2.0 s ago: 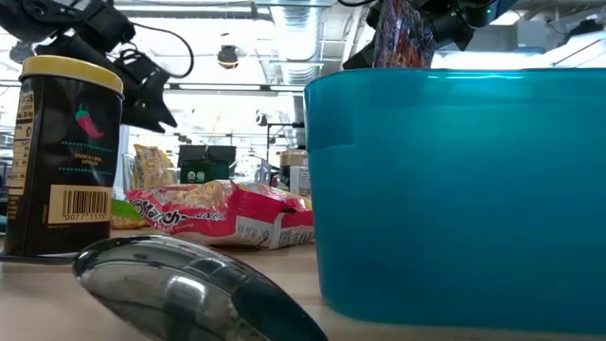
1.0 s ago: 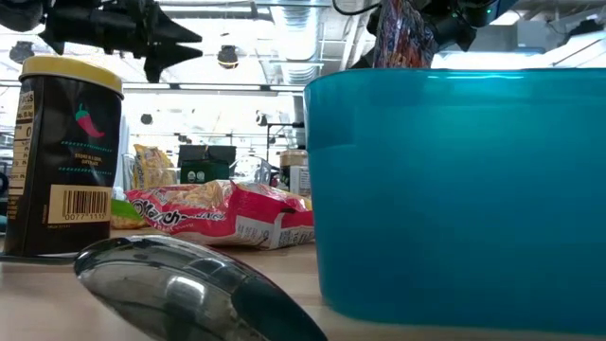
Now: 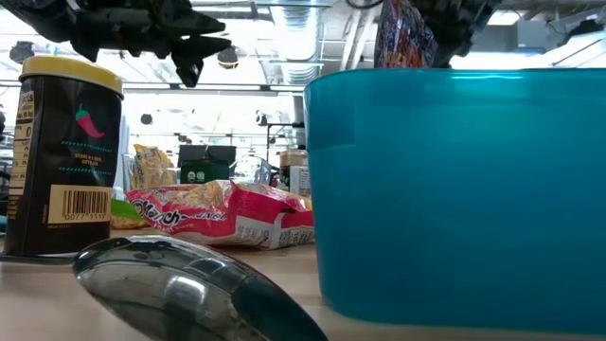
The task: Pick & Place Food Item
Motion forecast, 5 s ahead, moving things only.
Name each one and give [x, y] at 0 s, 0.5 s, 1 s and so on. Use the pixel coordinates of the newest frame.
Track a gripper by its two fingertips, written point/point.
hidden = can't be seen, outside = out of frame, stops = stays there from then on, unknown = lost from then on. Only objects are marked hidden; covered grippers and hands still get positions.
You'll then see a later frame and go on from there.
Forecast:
robot's left gripper: [230, 42]/[225, 28] [231, 27]/[224, 12] [229, 21]/[220, 6] [234, 31]/[227, 17] stops
robot's right gripper: [406, 85]/[405, 93] [449, 70]/[446, 79] [491, 66]/[487, 74] [512, 85]/[505, 91] [502, 103]/[497, 114] [498, 91]/[496, 117] [505, 117]/[501, 137] [494, 147]/[493, 155] [502, 171]/[499, 171] [510, 171]/[506, 172] [513, 171]/[510, 172]

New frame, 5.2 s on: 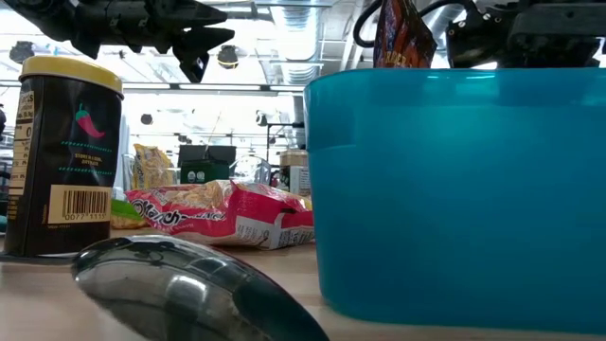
robot's right gripper: [513, 171]/[510, 173] [513, 171]/[511, 173] [515, 168]/[511, 169] [477, 94]/[474, 102] [442, 86]/[441, 90] [429, 77]/[432, 82] [437, 102]/[443, 106] [439, 129]/[445, 132] [443, 141]/[449, 144] [440, 140]/[447, 144] [438, 138]/[444, 142]

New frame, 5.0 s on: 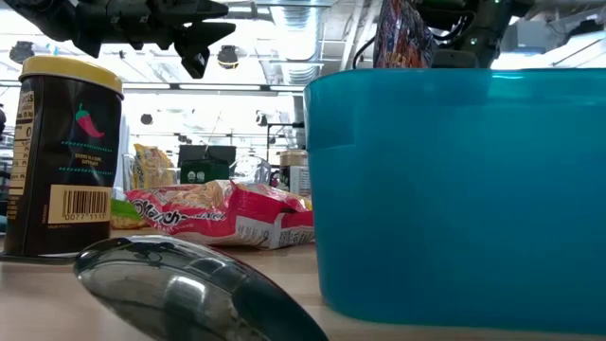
glass jar with olive-yellow label: hidden hidden hidden [494, 47] [495, 83] [477, 106] [459, 119] [453, 142] stops
dark shiny snack bag: [405, 104] [405, 104] [405, 104] [406, 105] [408, 106] [405, 106] [398, 107] stops
robot's right gripper: [438, 138]/[444, 142] [441, 87]/[440, 102] [491, 37]/[474, 69] [505, 27]/[476, 66] [507, 91]/[473, 118] [476, 113]/[444, 133] [456, 117]/[428, 138] [443, 120]/[419, 141] [462, 113]/[432, 141] [464, 47]/[434, 90] [489, 51]/[465, 81]

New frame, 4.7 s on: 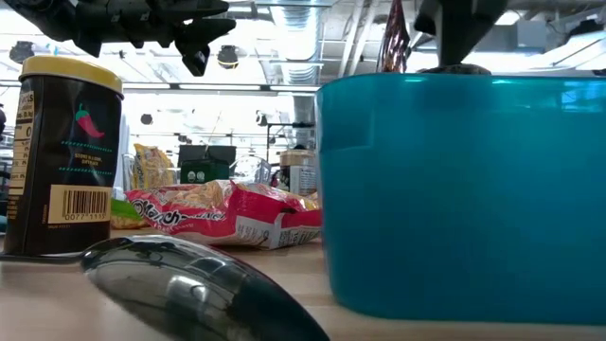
robot's right gripper: [476, 36]/[443, 81] [499, 65]/[484, 80] [531, 118]/[524, 112] [558, 155]/[553, 146] [556, 154]/[556, 152] [575, 164]/[581, 164] [579, 195]/[584, 195] [575, 206]/[580, 206] [589, 234]/[593, 231] [587, 238]/[592, 236] [599, 253]/[604, 252]

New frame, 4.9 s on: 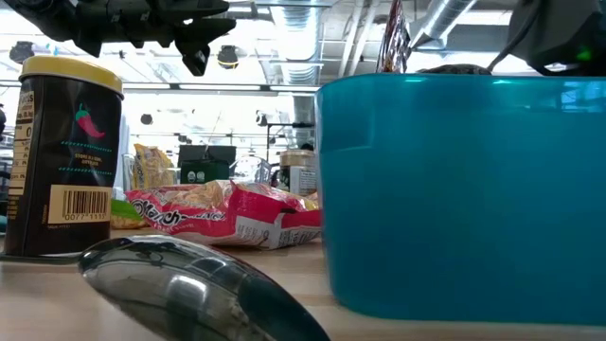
robot's right gripper: [598, 253]/[603, 252] [603, 254]/[604, 253] [581, 225]/[581, 225] [582, 195]/[582, 195] [546, 146]/[546, 146] [485, 97]/[486, 97] [469, 111]/[470, 111] [457, 123]/[457, 123] [449, 164]/[450, 164] [450, 185]/[451, 185] [451, 188]/[451, 188]

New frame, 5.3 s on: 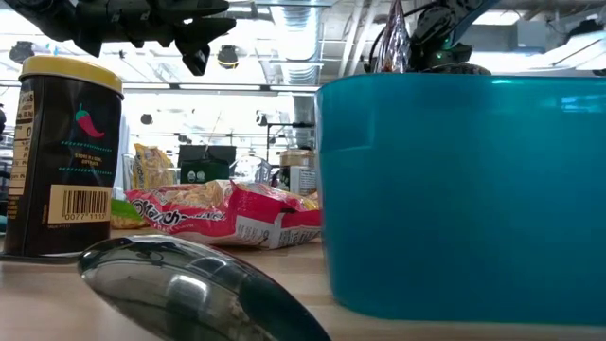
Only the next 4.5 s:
robot's left gripper: [235, 22]/[228, 8] [235, 22]/[228, 8] [235, 22]/[228, 7] [235, 22]/[228, 8] [235, 22]/[228, 8] [235, 22]/[228, 8] [235, 22]/[228, 8] [235, 22]/[228, 8] [235, 22]/[228, 8] [219, 52]/[212, 36]
robot's right gripper: [450, 188]/[451, 188] [454, 197]/[455, 197] [449, 203]/[450, 204] [446, 206]/[454, 207] [447, 205]/[455, 206] [446, 203]/[455, 205] [437, 182]/[445, 185] [431, 136]/[438, 140] [433, 103]/[438, 106] [423, 68]/[427, 71]

